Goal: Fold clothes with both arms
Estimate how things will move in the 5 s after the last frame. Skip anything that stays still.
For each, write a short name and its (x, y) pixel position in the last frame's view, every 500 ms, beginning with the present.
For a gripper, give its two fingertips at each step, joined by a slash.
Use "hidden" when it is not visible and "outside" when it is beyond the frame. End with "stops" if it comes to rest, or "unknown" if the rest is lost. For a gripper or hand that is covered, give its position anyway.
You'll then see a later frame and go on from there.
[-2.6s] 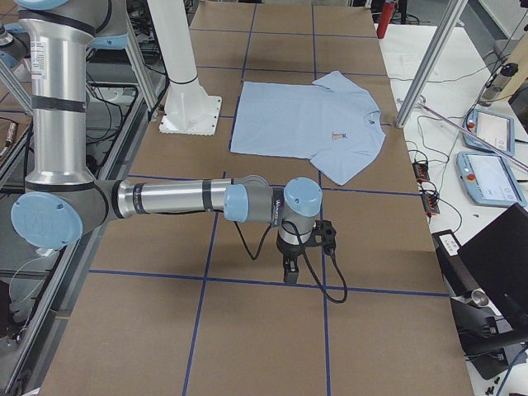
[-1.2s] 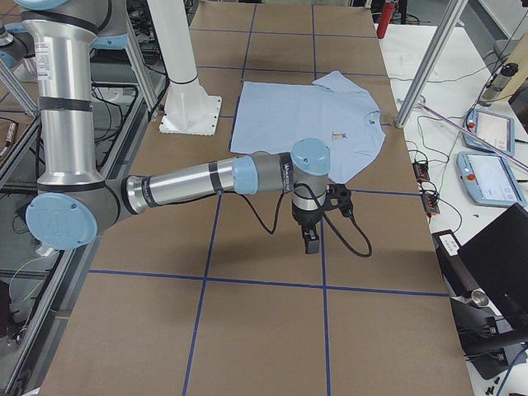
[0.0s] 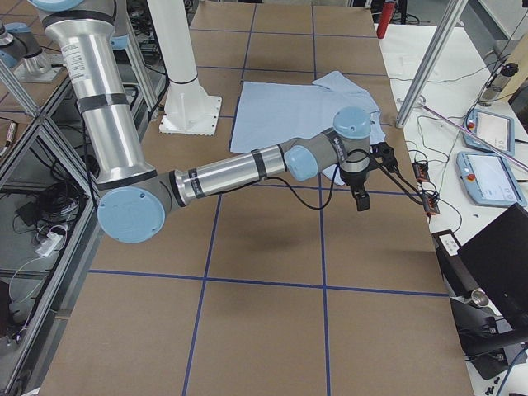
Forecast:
robot's right gripper: (355, 178)/(364, 201) (354, 162)/(357, 179) (344, 171)/(345, 181) (343, 176)/(344, 185) (341, 179)/(342, 188) (340, 181)/(341, 187) (342, 180)/(342, 180) (345, 153)/(345, 153) (340, 133)/(340, 133) (337, 130)/(337, 132) (349, 111)/(349, 123)

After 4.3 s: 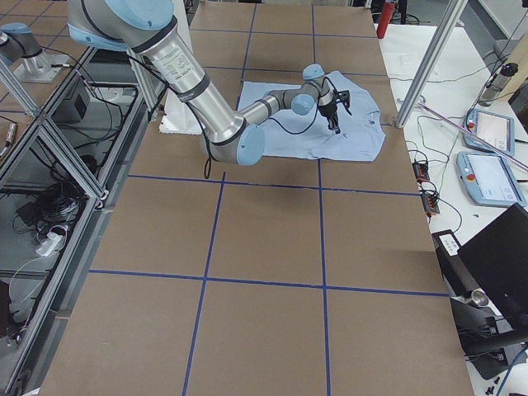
robot's left gripper: outside outside outside/(335, 1) (343, 24)/(338, 31) (341, 51)/(340, 57) (339, 67)/(339, 72) (337, 71)/(336, 76) (336, 72)/(335, 76) (335, 75)/(335, 75) (337, 76)/(337, 76) (336, 87)/(336, 87)
robot's right gripper: (337, 132)/(337, 132) (341, 121)/(341, 128) (360, 108)/(362, 122) (379, 128)/(386, 145) (379, 152)/(388, 173) (377, 158)/(386, 179) stops

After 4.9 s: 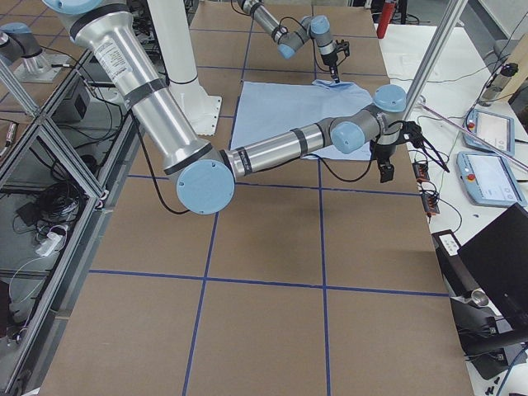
robot's left gripper: (337, 85)/(337, 85) (333, 95)/(333, 95) (334, 98)/(334, 98) (335, 97)/(335, 101) (332, 91)/(332, 100) (328, 87)/(328, 95) (308, 73)/(306, 80) (275, 70)/(273, 74) (255, 77)/(255, 82) (248, 80)/(247, 86) (243, 84)/(243, 89)
robot's right gripper: (375, 160)/(383, 181) (374, 161)/(382, 181) (373, 160)/(381, 181) (371, 159)/(379, 179) (357, 151)/(362, 171) (342, 142)/(346, 162) (303, 131)/(299, 150) (263, 124)/(255, 140) (253, 121)/(244, 137) stops

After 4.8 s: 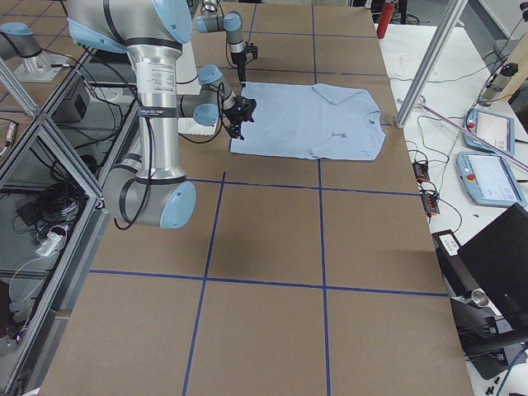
light blue t-shirt: (308, 122) (308, 122) (308, 122) (308, 122) (308, 122) (308, 122) (308, 122) (308, 122) (308, 122) (306, 120) (294, 117)
robot's left gripper: (245, 83)/(244, 88) (243, 86)/(243, 89) (243, 88)/(243, 88) (243, 88)/(243, 88) (243, 89)/(243, 89) (243, 89)/(243, 89) (243, 89)/(243, 89) (243, 89)/(243, 89) (243, 88)/(243, 88) (238, 69)/(238, 69) (233, 46)/(233, 46)
robot's right gripper: (252, 123)/(243, 139) (253, 123)/(244, 139) (252, 124)/(244, 139) (243, 132)/(235, 141) (236, 139)/(229, 148) (235, 144)/(228, 152) (235, 147)/(231, 152) (235, 149)/(234, 151) (236, 148)/(236, 149) (229, 125)/(229, 125) (223, 109)/(223, 109)

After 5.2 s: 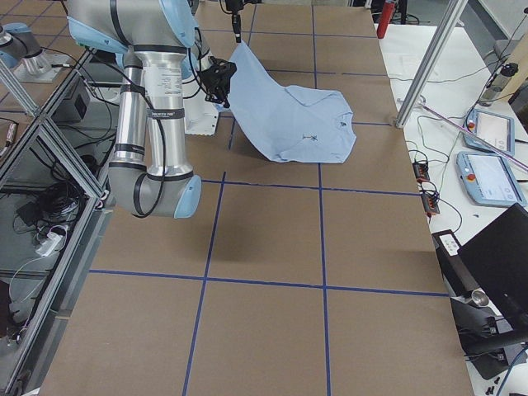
light blue t-shirt: (289, 116) (301, 122) (307, 123) (311, 124) stops
robot's left gripper: (239, 44)/(239, 44) (275, 47)/(274, 47) (305, 53)/(305, 53) (323, 70)/(323, 70) (330, 82)/(330, 82) (331, 86)/(331, 86) (328, 78)/(327, 84) (307, 72)/(304, 80) (290, 81)/(288, 89) (283, 89)/(282, 93) (281, 88)/(281, 89)
robot's right gripper: (228, 107)/(228, 107) (260, 106)/(259, 106) (299, 118)/(299, 118) (326, 134)/(326, 134) (338, 148)/(338, 148) (338, 153)/(338, 153) (345, 145)/(342, 153) (348, 137)/(343, 152) stops

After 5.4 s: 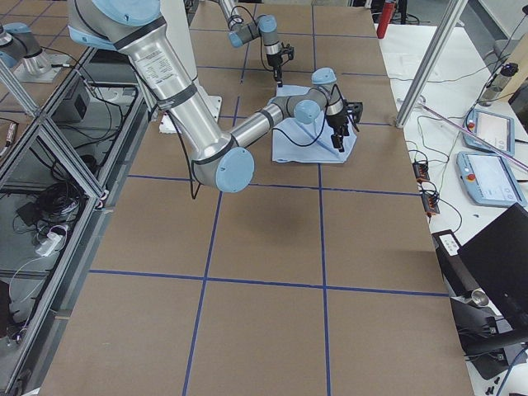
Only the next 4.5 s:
light blue t-shirt: (313, 125) (320, 116) (328, 108) (335, 101) stops
robot's left gripper: (281, 88)/(281, 88) (303, 77)/(303, 77) (341, 67)/(341, 67) (360, 62)/(360, 62) (358, 55)/(356, 63) (355, 51)/(353, 60) stops
robot's right gripper: (346, 137)/(342, 151) (346, 137)/(342, 152) (347, 137)/(342, 152) (348, 135)/(343, 150) (341, 117)/(335, 131) (333, 113)/(328, 123) (325, 119)/(322, 128) (321, 125)/(318, 133) (319, 126)/(316, 134) (318, 129)/(317, 132)

